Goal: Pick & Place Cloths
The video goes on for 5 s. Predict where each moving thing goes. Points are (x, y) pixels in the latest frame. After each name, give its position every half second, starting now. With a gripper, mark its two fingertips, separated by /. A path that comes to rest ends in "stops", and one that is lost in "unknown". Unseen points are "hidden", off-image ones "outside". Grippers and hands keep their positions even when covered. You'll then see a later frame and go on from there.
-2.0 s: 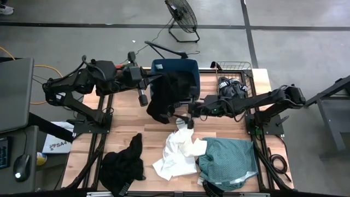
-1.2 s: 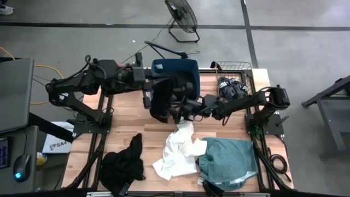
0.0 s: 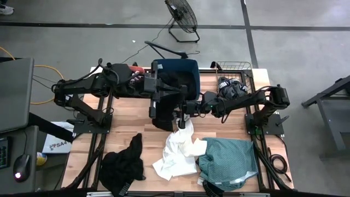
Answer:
black underwear: (167, 107) (168, 106) (176, 98) (193, 81) (219, 72) (230, 74) (230, 81) (230, 88) stops
robot's left gripper: (180, 91)/(180, 91) (179, 88)/(179, 92) (163, 72)/(166, 88) (146, 72)/(150, 87) (145, 80)/(150, 93) (144, 87)/(148, 99) (144, 92)/(148, 103) (144, 93)/(147, 103) (143, 93)/(146, 104) (141, 94)/(144, 105) (139, 103)/(142, 112)
robot's right gripper: (163, 109)/(163, 105) (164, 105)/(164, 105) (176, 92)/(176, 92) (200, 77)/(200, 77) (233, 61)/(233, 61) (240, 68)/(240, 68) (246, 78)/(246, 78) (236, 82)/(236, 82) (235, 83)/(238, 82) (234, 80)/(242, 77) (234, 79)/(242, 77)

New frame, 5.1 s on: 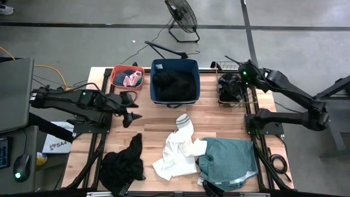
black underwear: (122, 167) (122, 167) (122, 167) (123, 166) (128, 161) (143, 141) (161, 121) (173, 110) (175, 108) (175, 107) (183, 101)
robot's left gripper: (139, 106)/(142, 116) (135, 128)/(136, 138) (130, 150)/(127, 161) (128, 154)/(125, 165) (133, 150)/(132, 151) (147, 135)/(147, 135) (160, 116)/(160, 117) (170, 108)/(170, 109) (175, 99)/(175, 99) (180, 96)/(180, 96) (182, 98)/(182, 99)
robot's right gripper: (233, 81)/(241, 78) (226, 90)/(233, 84) (223, 94)/(229, 87) (222, 96)/(228, 89) (222, 96)/(227, 89) (209, 97)/(214, 89) (192, 109)/(194, 99) (183, 111)/(184, 99) (175, 114)/(177, 98) (167, 110)/(171, 94) (168, 102)/(170, 95)

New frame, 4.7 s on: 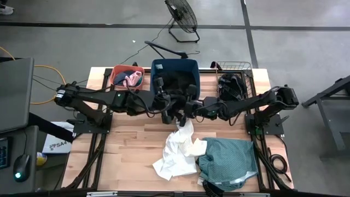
black underwear: (175, 107) (188, 97) (202, 87) (215, 78) (232, 76) (233, 84) (234, 85) (234, 86) stops
robot's left gripper: (182, 97)/(182, 97) (182, 98)/(182, 100) (174, 92)/(176, 107) (149, 88)/(154, 104) (146, 93)/(152, 106) (146, 99)/(151, 112) (142, 103)/(146, 114) stops
robot's right gripper: (167, 108)/(171, 92) (170, 98)/(170, 97) (182, 89)/(183, 88) (215, 74)/(216, 73) (235, 72)/(236, 72) (236, 82)/(237, 82) (234, 87)/(235, 87) (233, 88)/(235, 87) (236, 80)/(245, 76) (238, 78)/(247, 75) (224, 95)/(230, 89)

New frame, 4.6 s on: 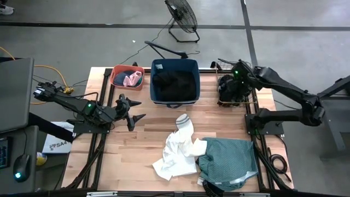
white cloth: (175, 157) (175, 157) (175, 157) (175, 157) (175, 157) (176, 154) (177, 147) (177, 140) stops
robot's right gripper: (235, 81)/(243, 78) (220, 100)/(225, 94) (202, 123)/(203, 115) (190, 129)/(190, 121) (189, 130)/(188, 123) (191, 128)/(190, 128) (193, 120)/(193, 120) (190, 128)/(190, 128) (183, 131)/(183, 130) (189, 137)/(189, 132) (191, 142)/(189, 136)

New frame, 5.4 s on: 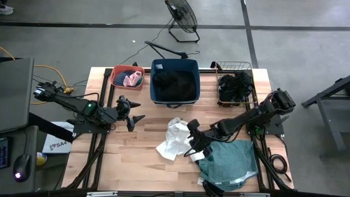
white sock: (190, 142) (190, 142) (189, 140) (179, 128) (171, 115) (169, 114) (165, 113) (162, 113) (159, 113) (156, 111) (150, 105)
robot's left gripper: (141, 105)/(145, 115) (141, 105)/(145, 115) (141, 105)/(145, 115) (141, 105)/(145, 115) (143, 103)/(147, 114) (154, 104)/(158, 117) (158, 107)/(160, 121) (158, 107)/(161, 121) (160, 109)/(162, 118) (159, 108)/(159, 108) (149, 96)/(149, 96)
robot's right gripper: (191, 144)/(188, 138) (189, 145)/(186, 140) (185, 136)/(185, 136) (182, 127)/(182, 126) (176, 110)/(176, 110) (173, 109)/(173, 109) (167, 108)/(167, 108) (162, 107)/(162, 107) (161, 106)/(161, 106) (161, 107)/(161, 105) (169, 100)/(173, 88)

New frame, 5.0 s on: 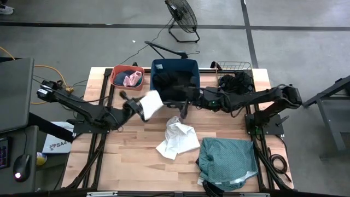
white sock: (150, 105) (133, 82) (131, 77) stops
robot's left gripper: (149, 96)/(149, 96) (127, 75)/(127, 75) (123, 68)/(123, 68) (123, 71)/(123, 71) (125, 76)/(126, 77) (124, 75)/(130, 79) (124, 81)/(132, 86) (128, 79)/(135, 83) (134, 78)/(134, 78) (129, 79)/(129, 79) (131, 76)/(133, 77)
robot's right gripper: (169, 100)/(173, 88) (173, 102)/(177, 90) (174, 103)/(178, 91) stops

